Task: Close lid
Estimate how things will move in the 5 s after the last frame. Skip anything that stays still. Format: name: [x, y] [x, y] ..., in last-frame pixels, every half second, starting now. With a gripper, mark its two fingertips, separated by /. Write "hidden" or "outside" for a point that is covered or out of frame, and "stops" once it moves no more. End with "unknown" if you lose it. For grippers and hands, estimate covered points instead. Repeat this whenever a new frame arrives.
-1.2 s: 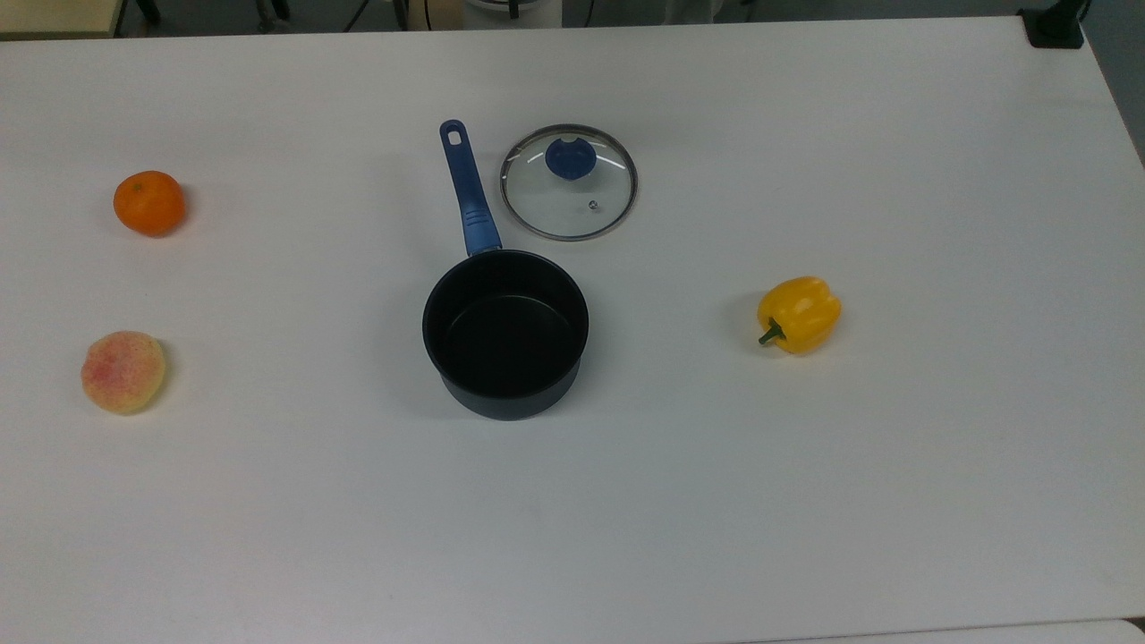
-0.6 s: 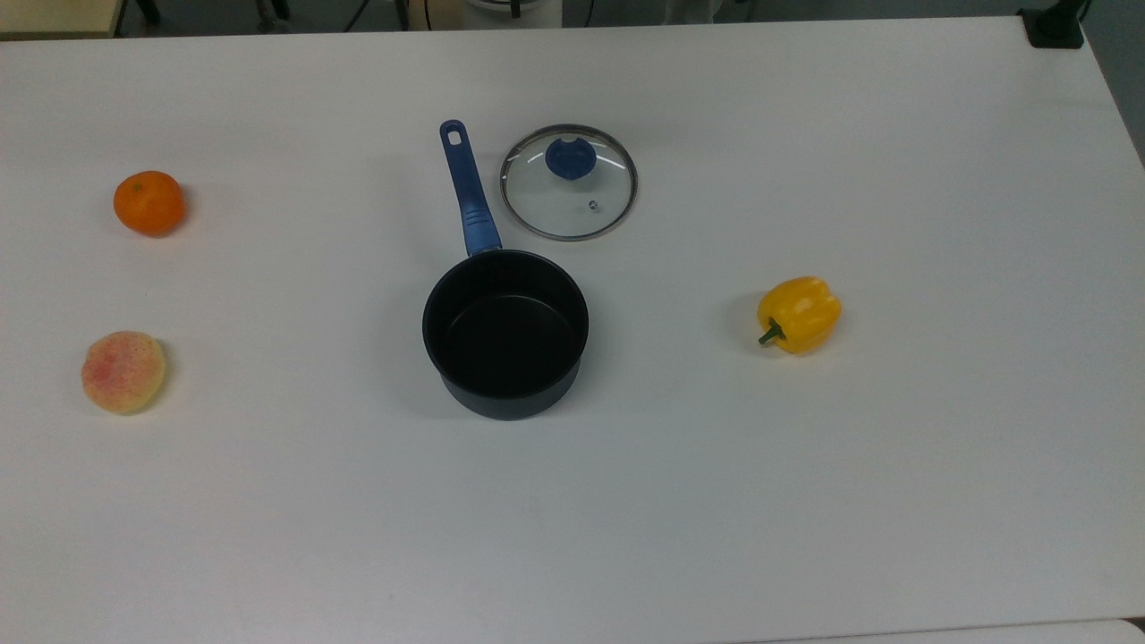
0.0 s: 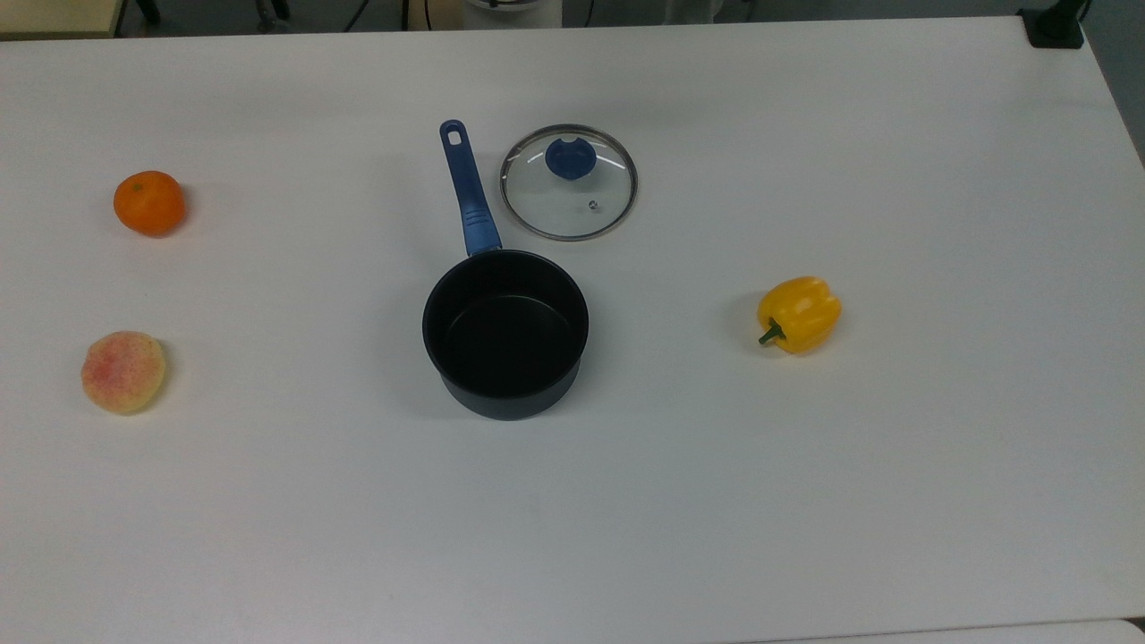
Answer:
glass lid with blue knob: [569, 181] [569, 181] [569, 181] [569, 181] [569, 181] [577, 176] [598, 163] [596, 166] [550, 192] [498, 277] [487, 302]
robot gripper: outside [530, 46]/[615, 29] [542, 102]/[623, 92] [537, 144]/[616, 139] [532, 166]/[606, 161] [546, 166]/[603, 159] [564, 152]/[623, 141] [558, 154]/[623, 141] [507, 177]/[575, 167] [455, 265]/[526, 249] [448, 291]/[516, 272]

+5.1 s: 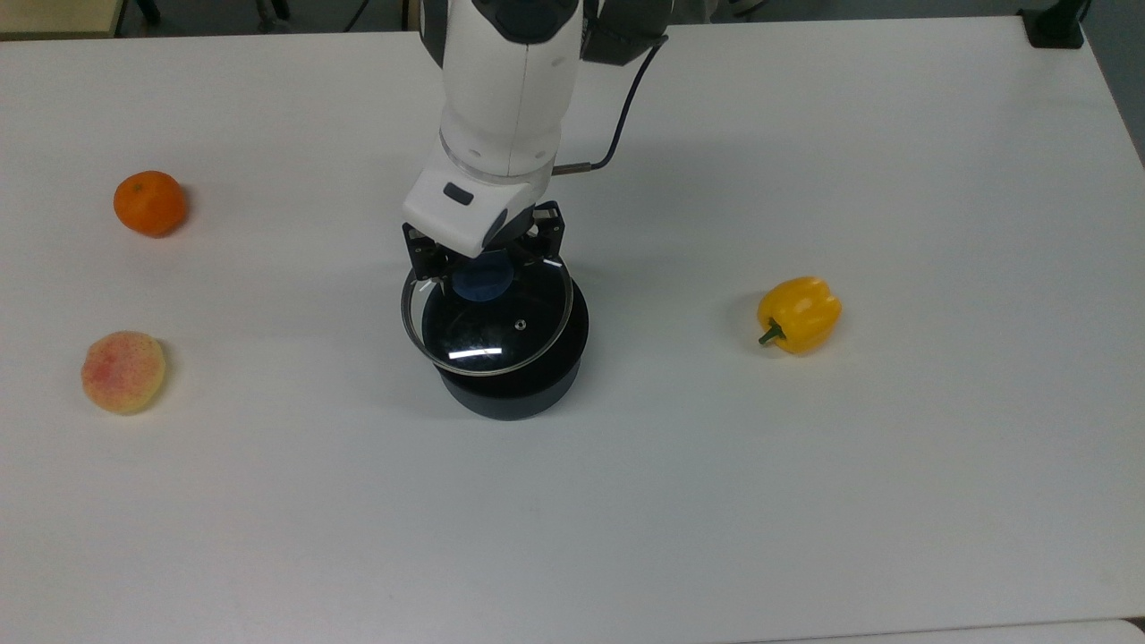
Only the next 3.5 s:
glass lid with blue knob: [487, 304] [498, 317] [503, 326] stops
robot gripper: [447, 293]/[515, 274] [466, 307]/[530, 289] [472, 317]/[537, 301] [469, 317]/[546, 300] [448, 265]/[548, 251] [436, 204]/[540, 195] outside outside

